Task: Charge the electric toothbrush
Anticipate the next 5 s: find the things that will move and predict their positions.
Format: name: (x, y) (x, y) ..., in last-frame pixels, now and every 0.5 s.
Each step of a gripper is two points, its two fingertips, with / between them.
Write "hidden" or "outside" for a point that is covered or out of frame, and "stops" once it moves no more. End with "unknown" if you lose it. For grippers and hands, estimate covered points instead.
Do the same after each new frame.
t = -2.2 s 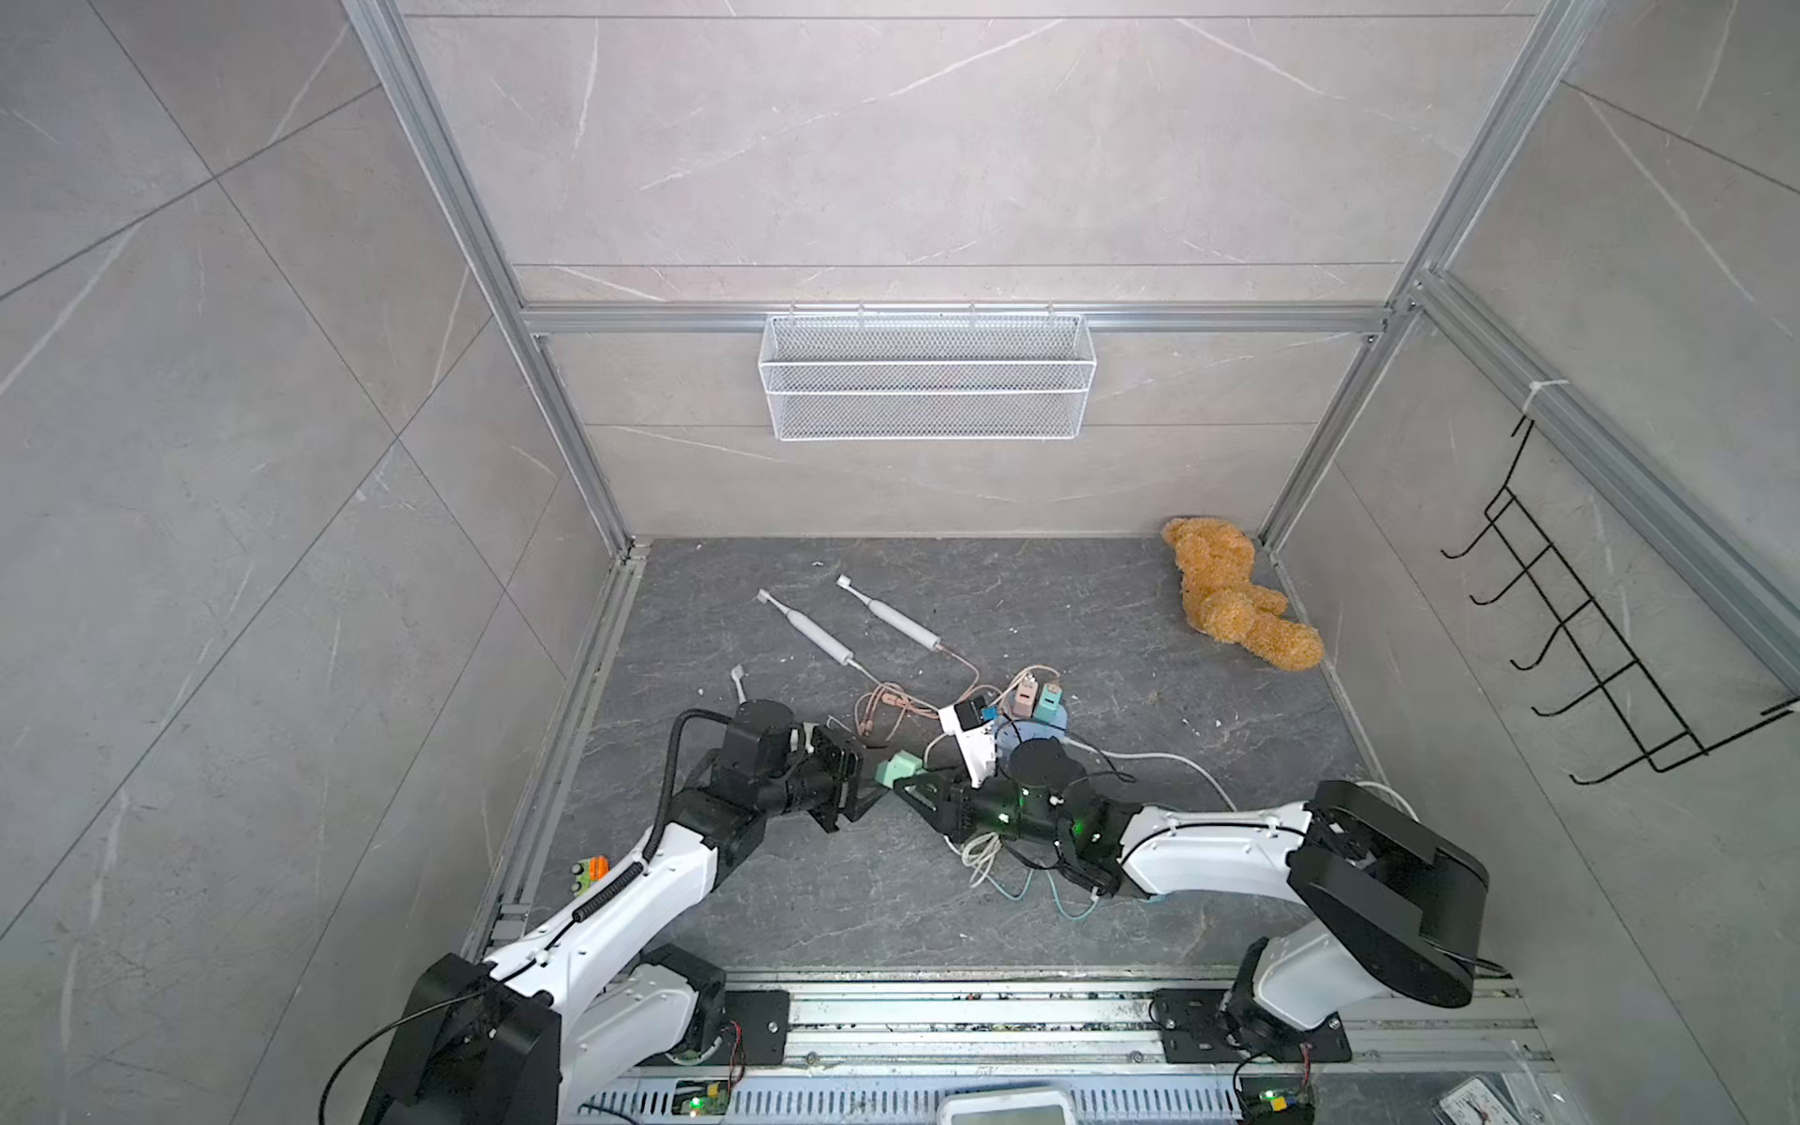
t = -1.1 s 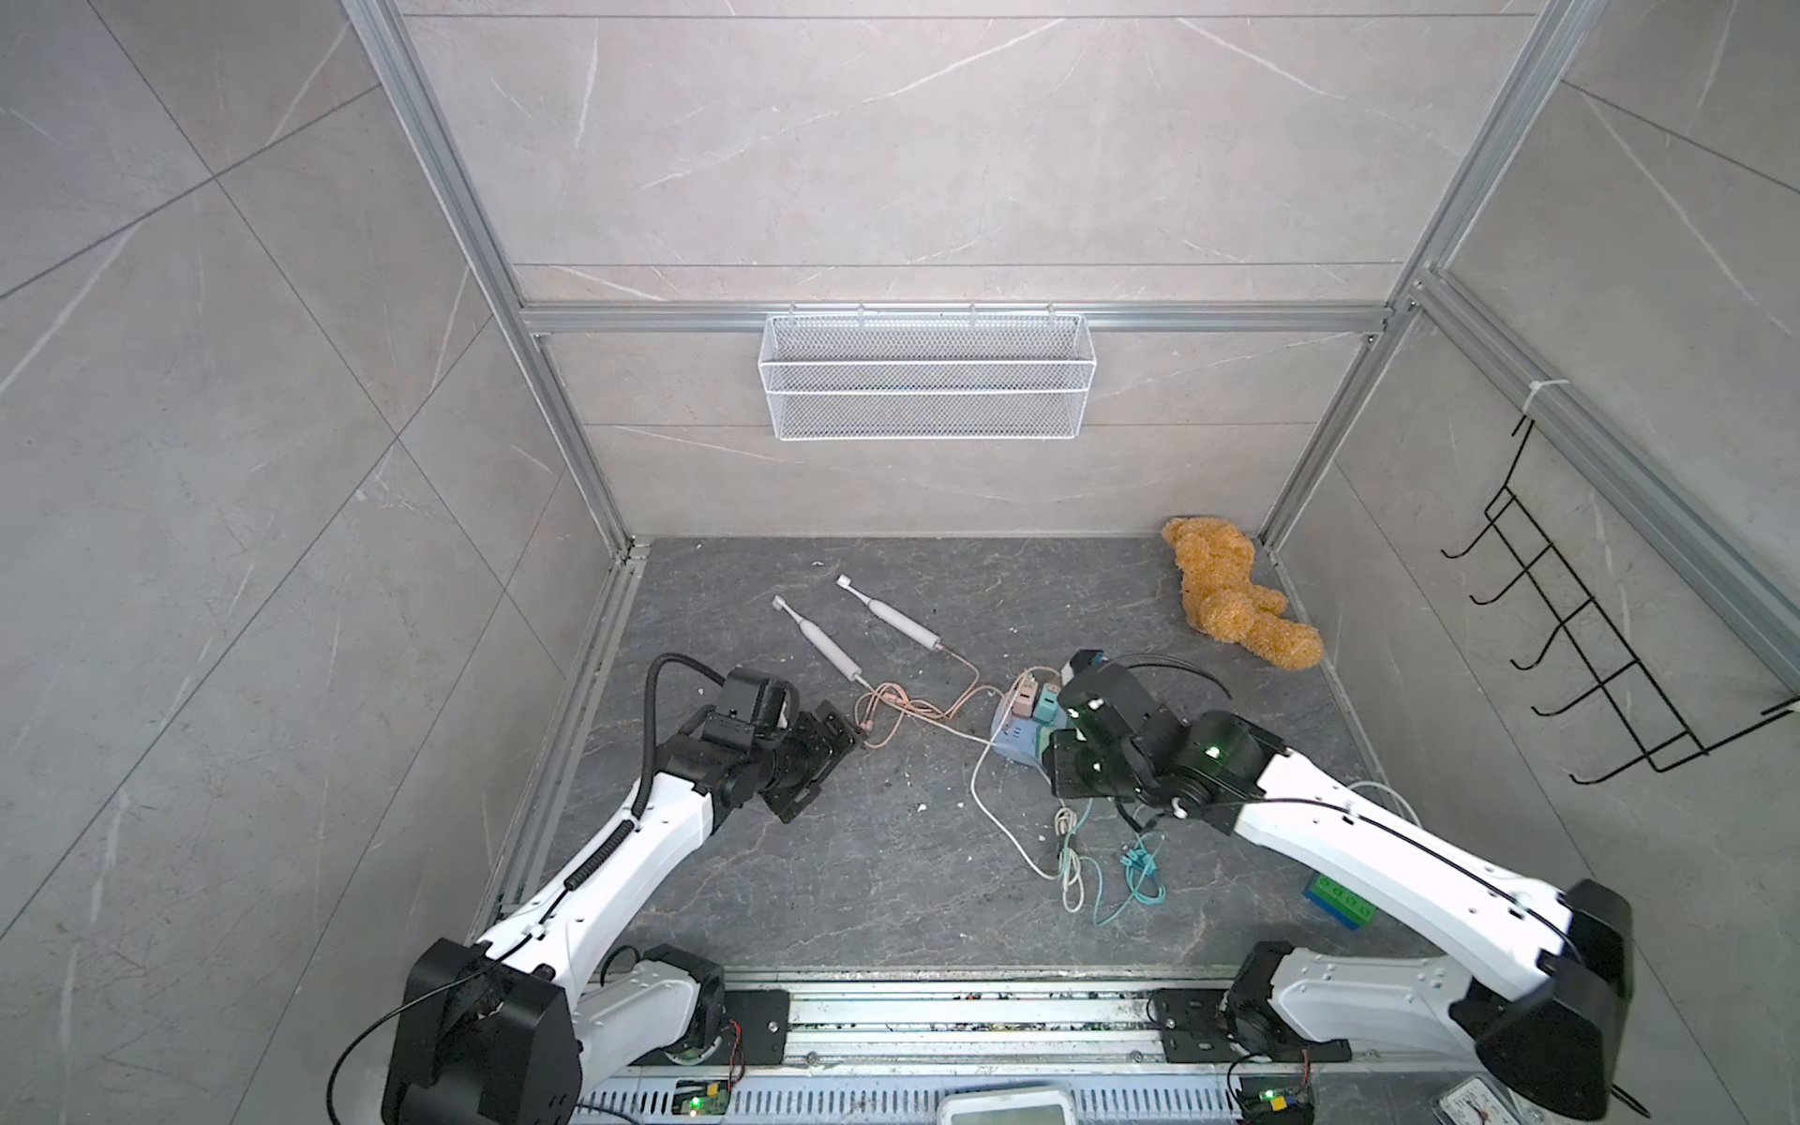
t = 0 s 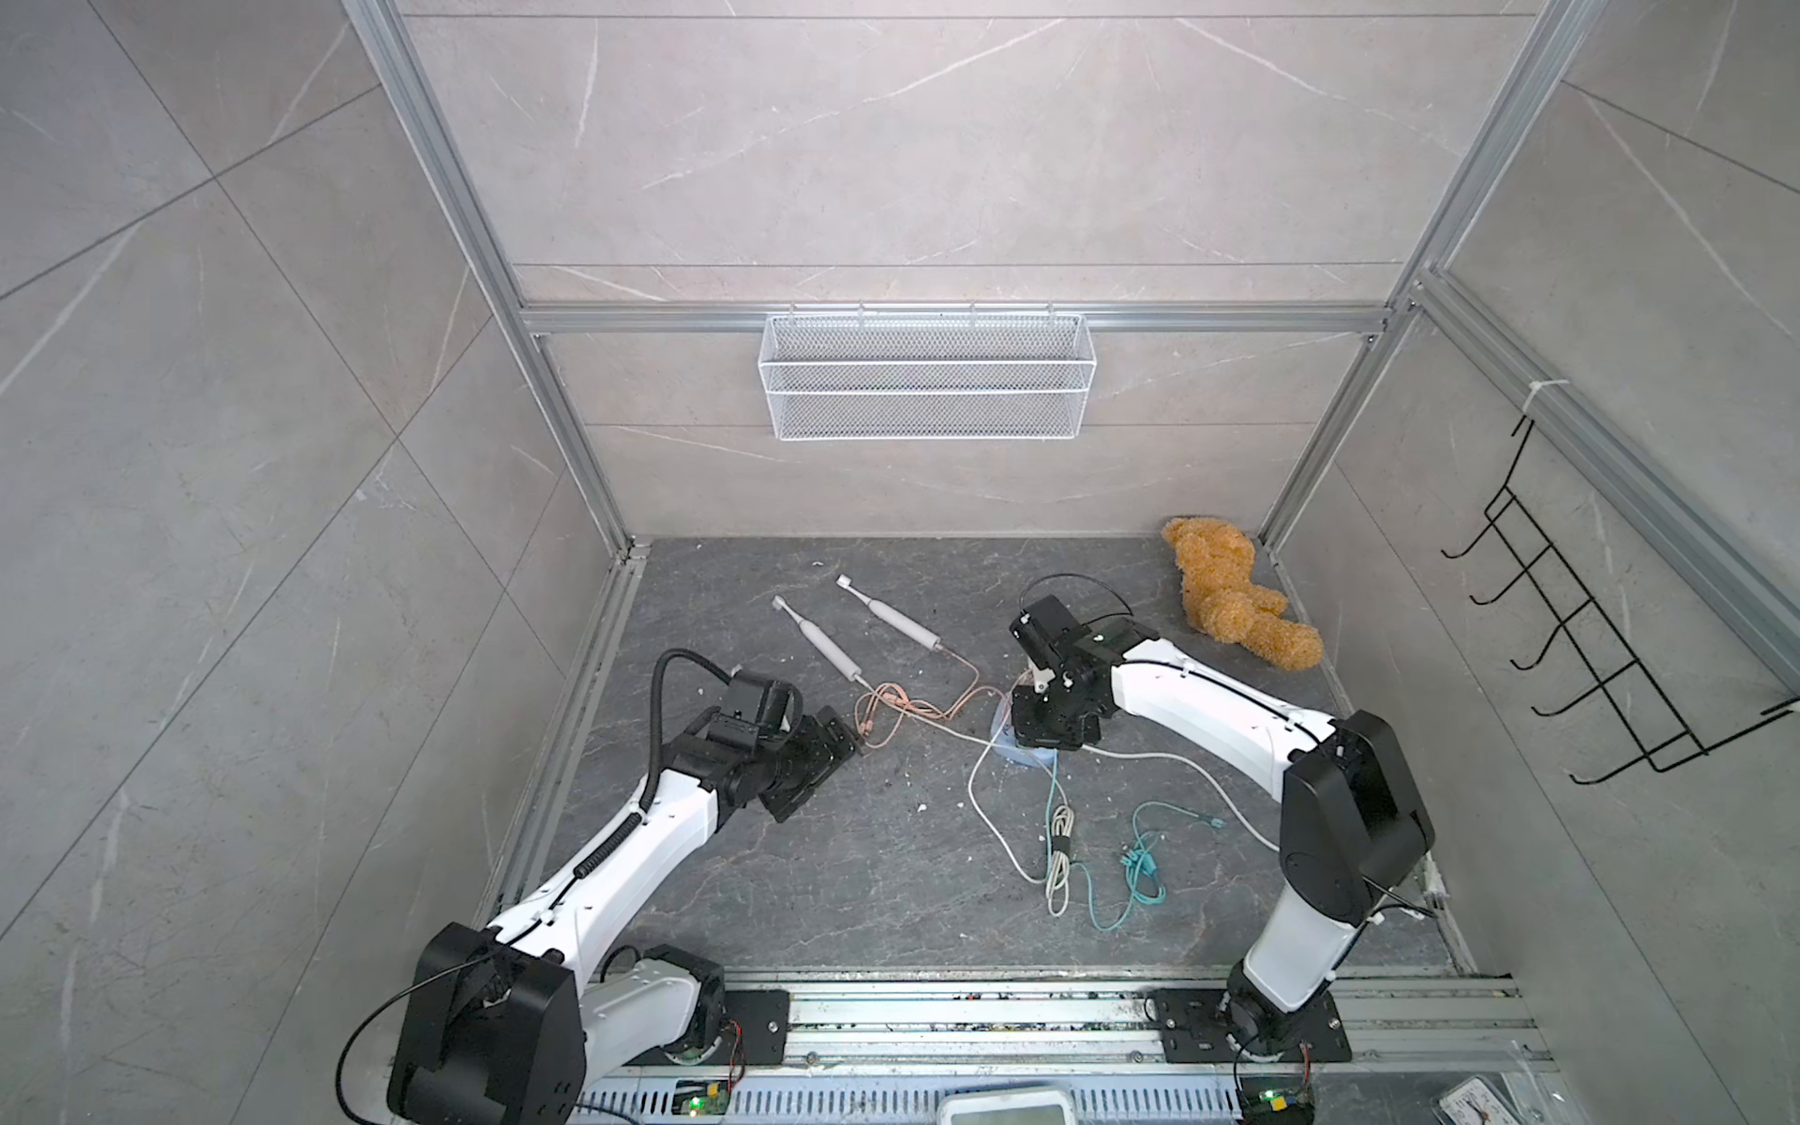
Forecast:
green charger plug: (1029, 731) (1028, 731) (1027, 731) (1025, 731) (1019, 731) (1017, 730) (1016, 727) (1023, 721) (1033, 719) (996, 740) (959, 762)
robot's left gripper: (814, 785)/(861, 740) (816, 789)/(862, 745) (819, 792)/(864, 747) (820, 790)/(865, 746) (821, 789)/(866, 745) (825, 792)/(869, 747) (826, 796)/(870, 751) (828, 797)/(871, 751) (850, 768)/(884, 719) (916, 767)/(937, 707) (945, 770)/(960, 720)
robot's right gripper: (1023, 741)/(1041, 742) (1019, 735)/(1038, 737) (1019, 733)/(1037, 738) (1015, 732)/(1033, 737) (1010, 732)/(1028, 738) (1006, 739)/(1024, 744) (1007, 734)/(1025, 739) (1007, 726)/(1025, 731) (1030, 734)/(1049, 739) (987, 785)/(1001, 782) (961, 785)/(975, 777)

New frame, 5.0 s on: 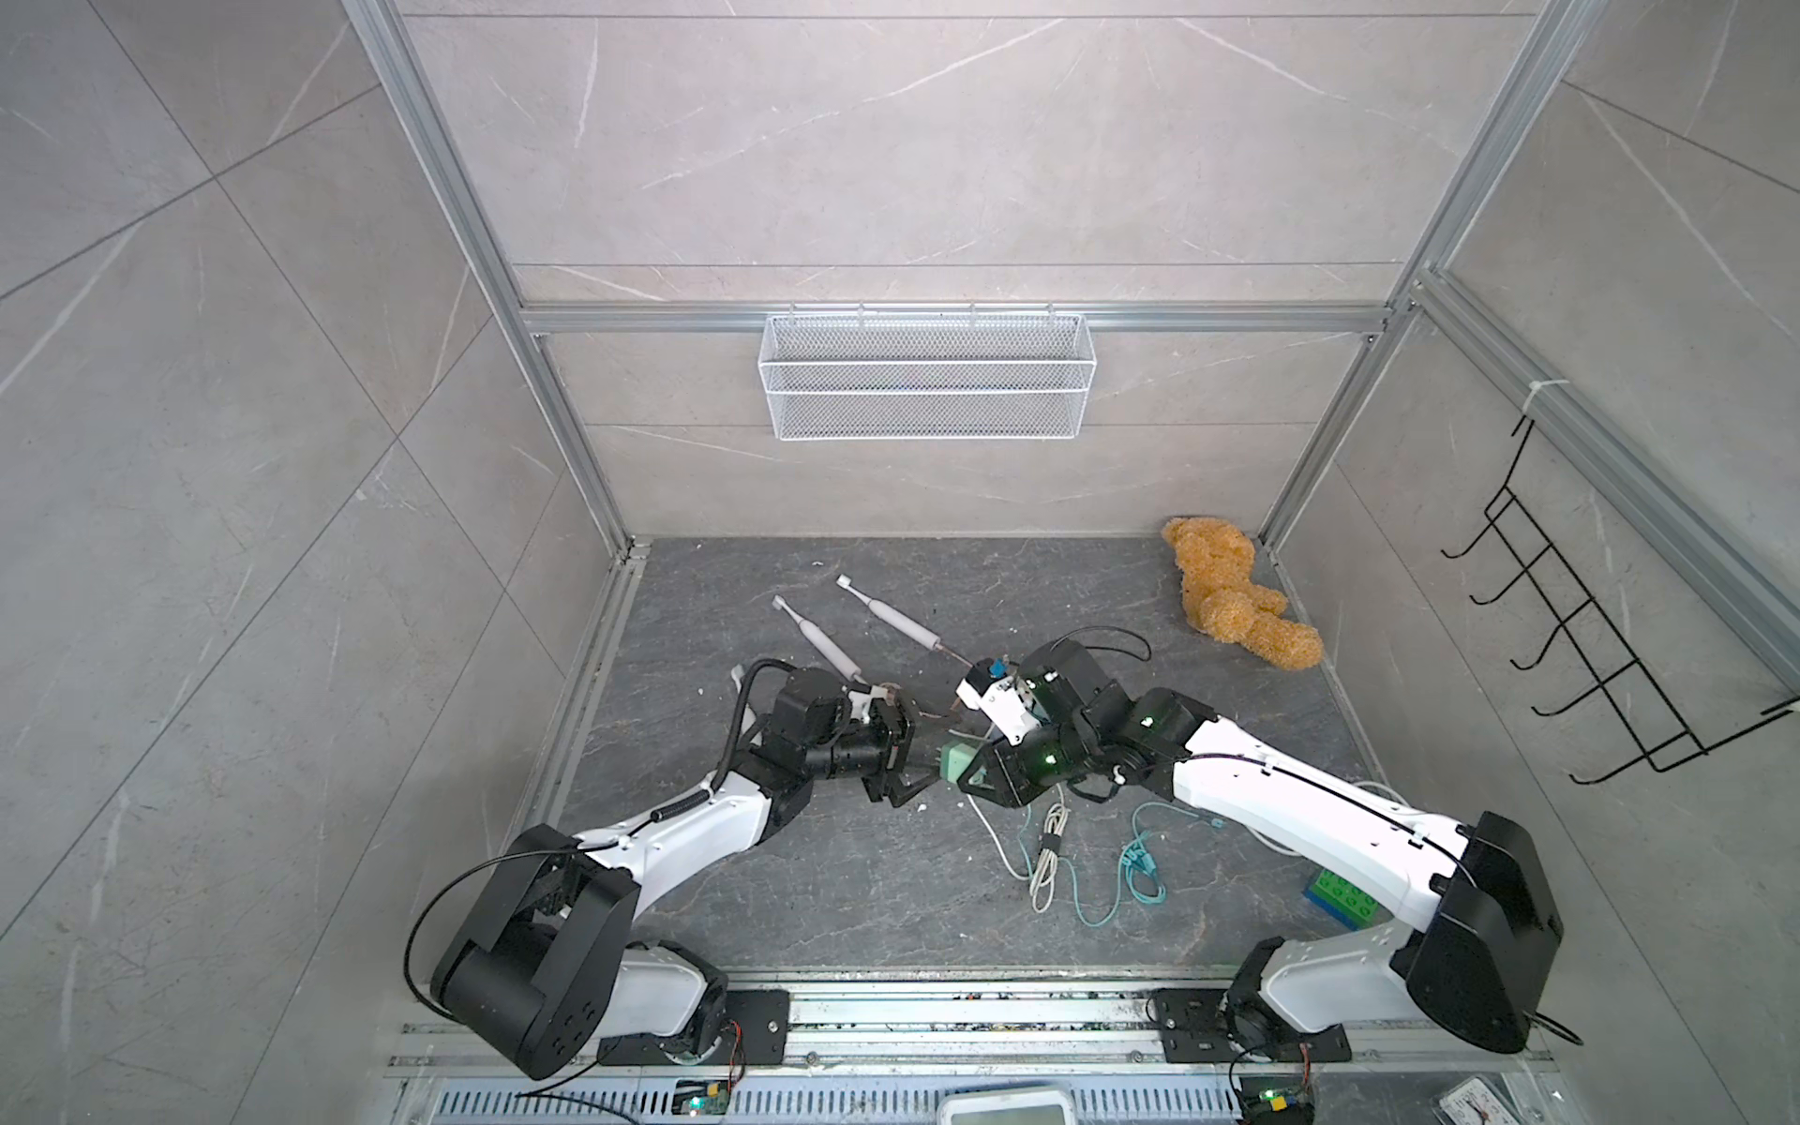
green charger plug: (959, 762) (956, 751) (951, 753) (938, 761) (940, 751) (995, 732) (1042, 726) (1030, 724) stops
robot's left gripper: (945, 770)/(960, 720) (962, 757)/(970, 722) (963, 753)/(968, 726) (952, 765)/(953, 735) (949, 761)/(948, 731) (905, 741)/(909, 690) (857, 769)/(878, 722) (844, 772)/(870, 728) stops
robot's right gripper: (961, 785)/(975, 777) (953, 772)/(966, 763) (949, 769)/(963, 761) (939, 765)/(960, 752) (934, 759)/(947, 752) (995, 716)/(1013, 713) (1030, 731)/(1049, 733) (1018, 716)/(1037, 719) stops

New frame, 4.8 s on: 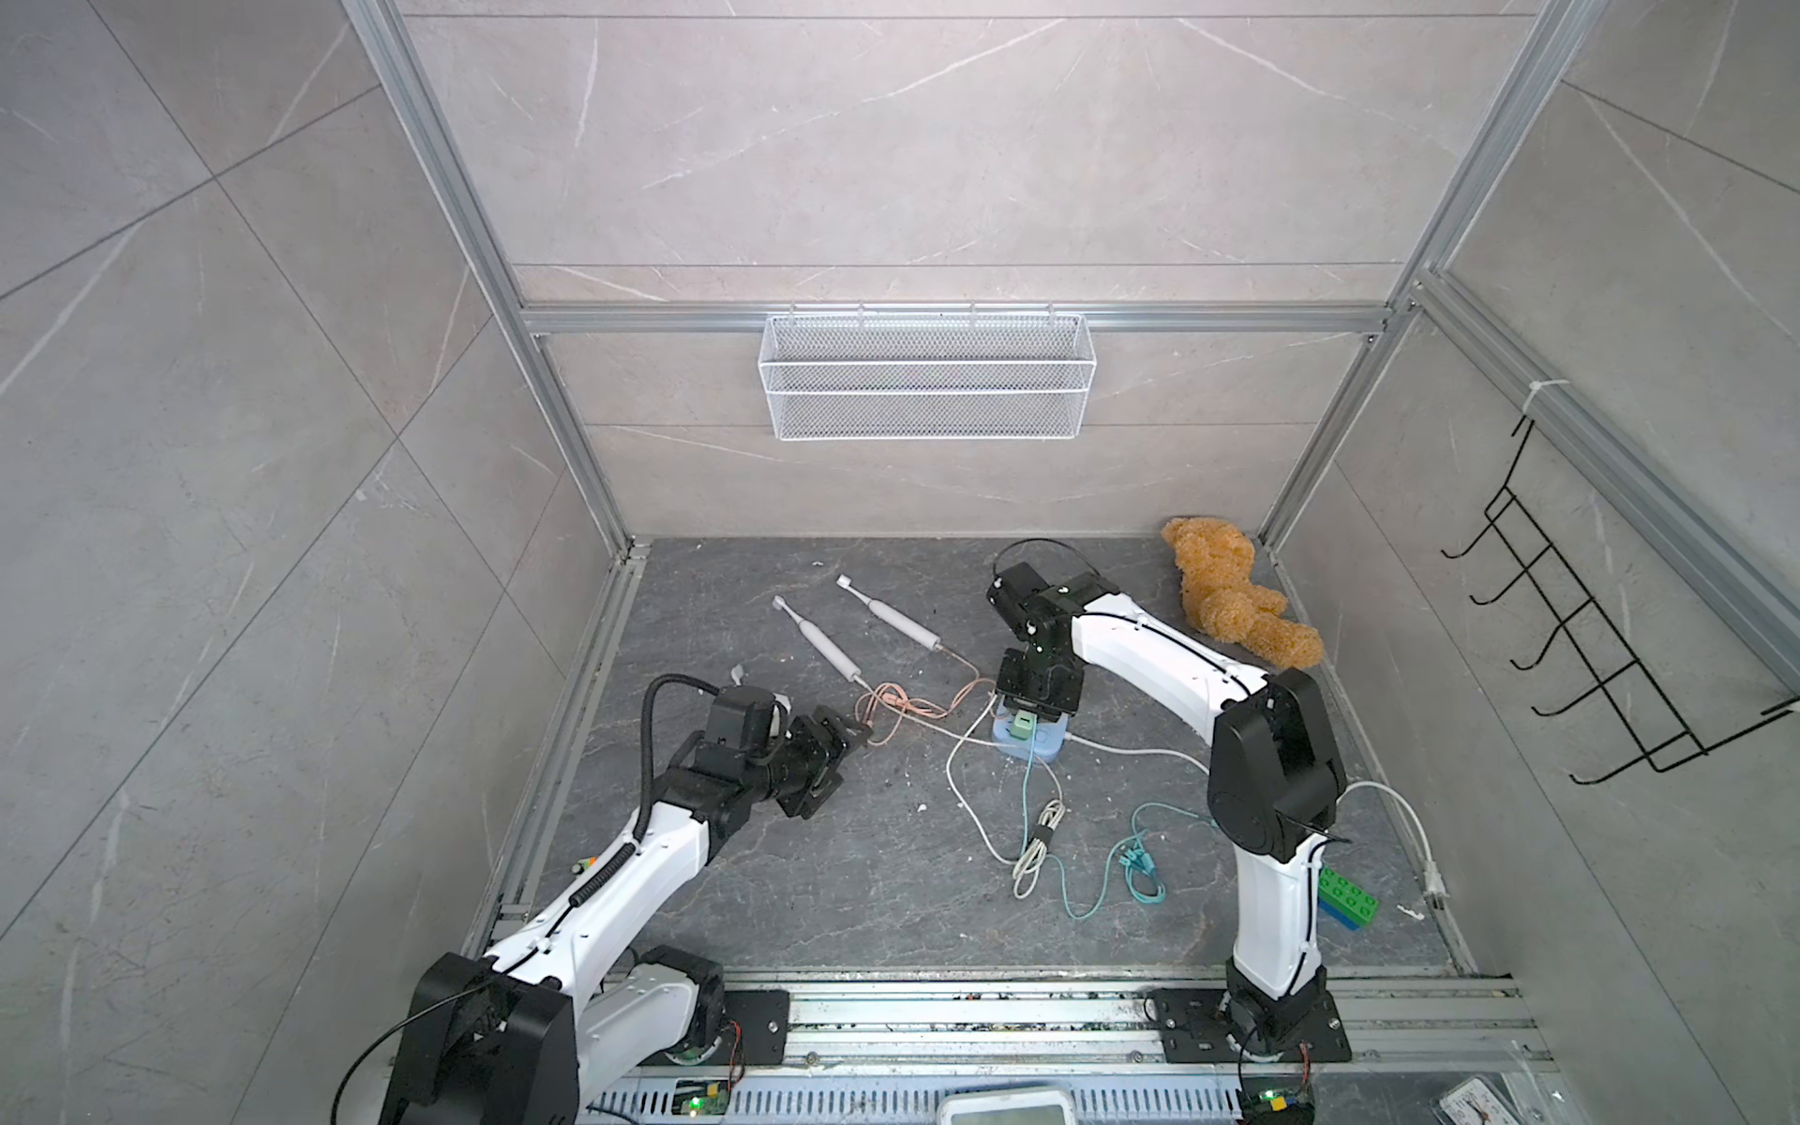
robot's right gripper: (1017, 713)/(1036, 719) (1015, 714)/(1033, 719) (1017, 709)/(1045, 715) (1048, 733)/(1092, 744) (1121, 806)/(1175, 819) (1134, 850)/(1194, 873) (1175, 796)/(1224, 847) (1176, 794)/(1206, 833) (1178, 797)/(1197, 823) (1180, 800)/(1184, 805) (1152, 751)/(1154, 753)

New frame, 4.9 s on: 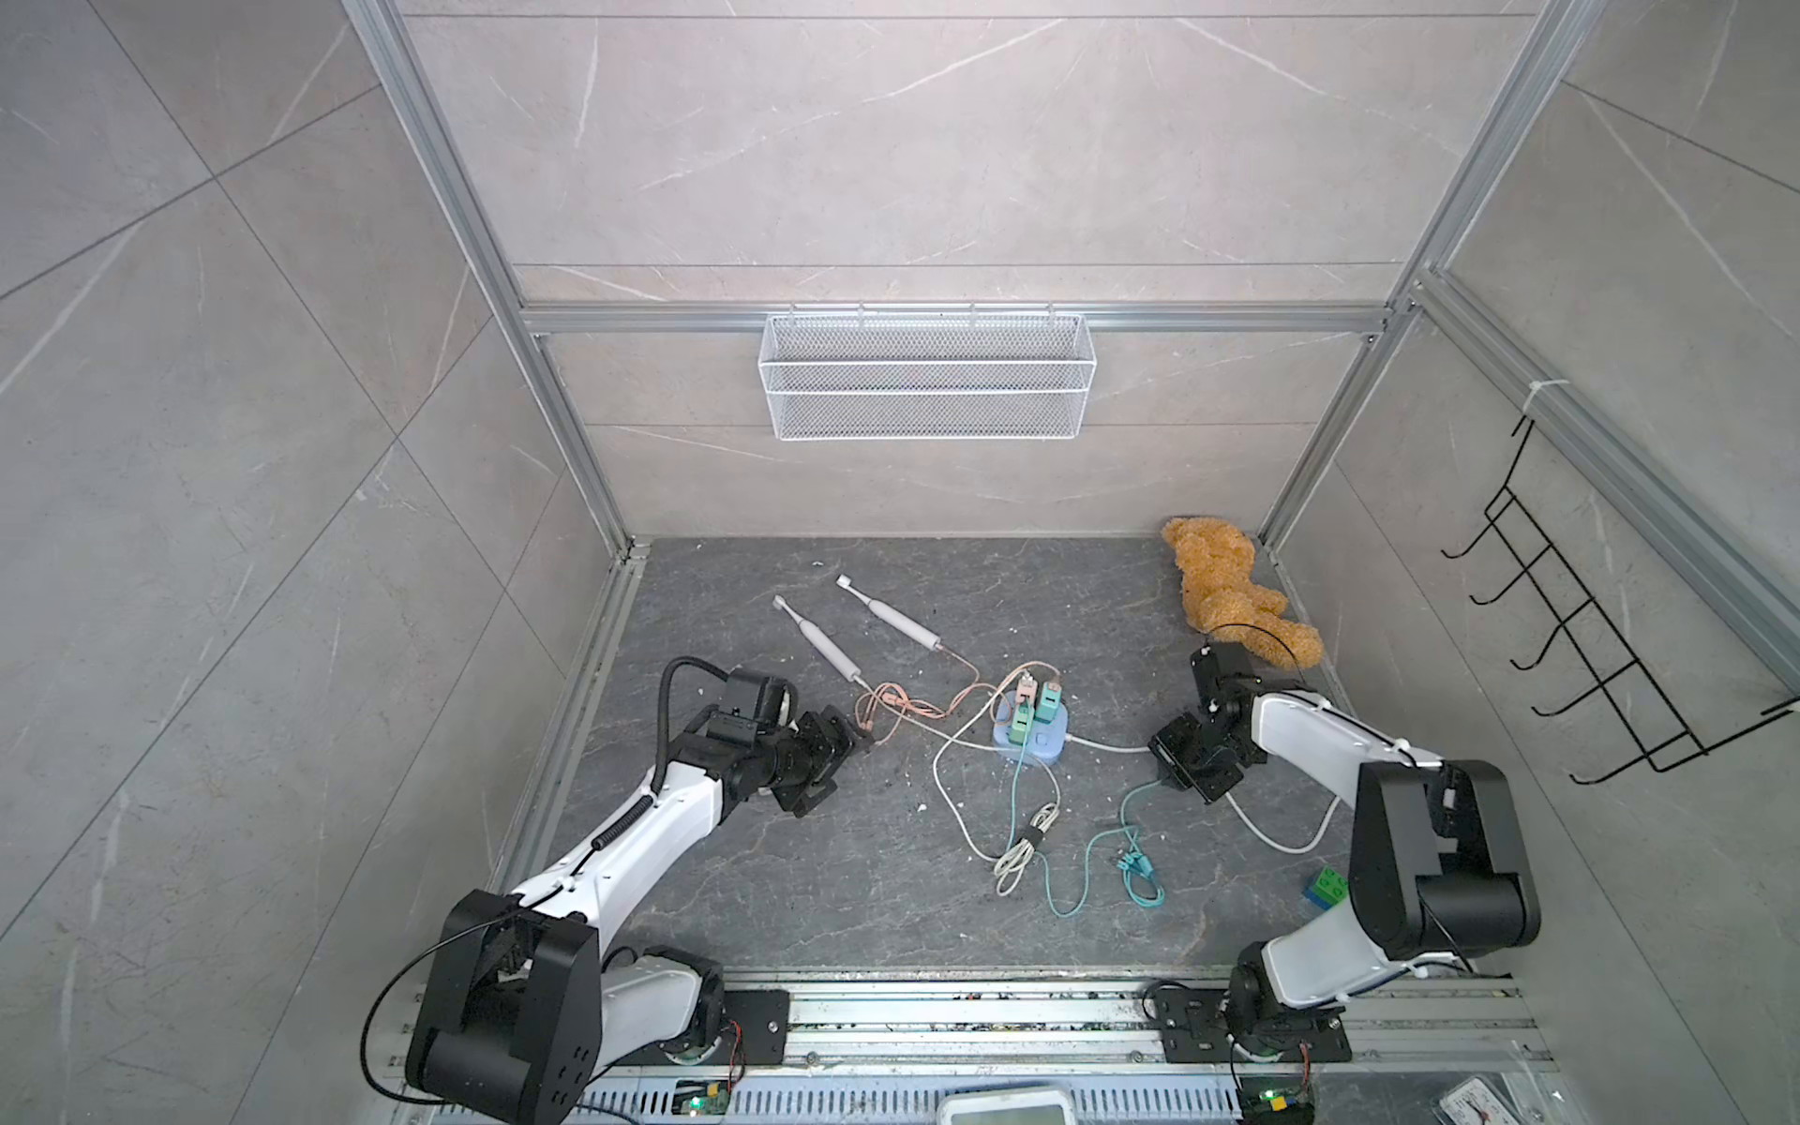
teal charging cable: (1108, 852) (1061, 828) (1032, 826) (1019, 832) stops
robot's left gripper: (837, 783)/(871, 739) (838, 747)/(864, 699) (861, 747)/(880, 699) (905, 770)/(921, 740) (920, 763)/(926, 752) (921, 761)/(923, 757) (921, 764)/(922, 762) (913, 772)/(914, 770) (910, 772)/(911, 770) (909, 772)/(911, 766) (805, 748)/(822, 707)
robot's right gripper: (1161, 778)/(1162, 780) (1040, 703)/(1042, 703) (947, 795)/(949, 794) (926, 796)/(927, 795) (923, 798)/(925, 797) (926, 797)/(928, 796) (934, 803)/(952, 785) (919, 800)/(932, 775) (910, 791)/(918, 775) (911, 785)/(913, 781) (911, 803)/(913, 799)

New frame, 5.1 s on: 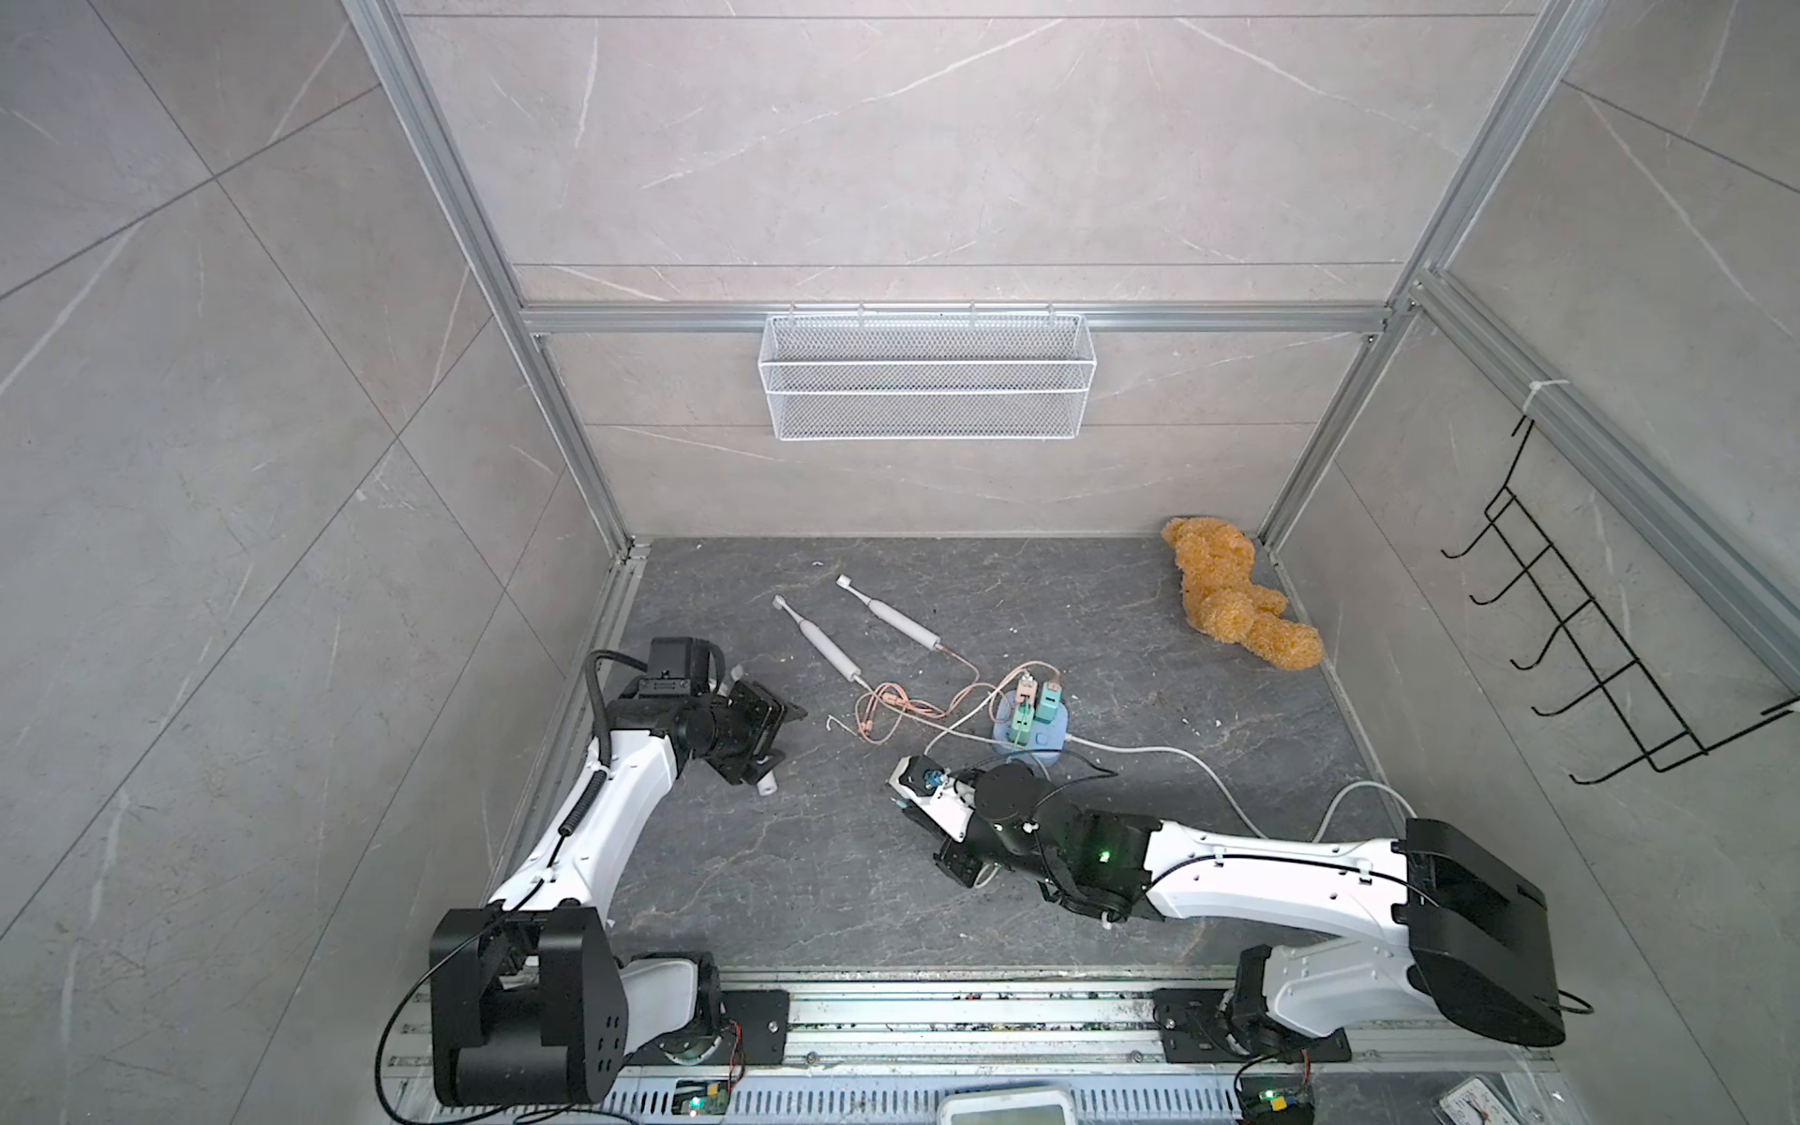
white electric toothbrush: (754, 734) (754, 734) (754, 734) (752, 733) (748, 730) (749, 727) (761, 731) (788, 744) (818, 754) stops
robot's left gripper: (786, 753)/(805, 713) (731, 787)/(758, 751) (724, 784)/(749, 751) (739, 772)/(765, 741) (746, 765)/(767, 741) (754, 753)/(767, 739) (775, 767)/(787, 755) (809, 767)/(820, 752) (837, 784)/(850, 771) stops
robot's right gripper: (906, 812)/(908, 809) (878, 843)/(880, 840) (871, 857)/(872, 853) (868, 862)/(870, 859) (868, 864)/(870, 861) (868, 866)/(869, 863) (868, 854)/(869, 851) (880, 831)/(882, 827) stops

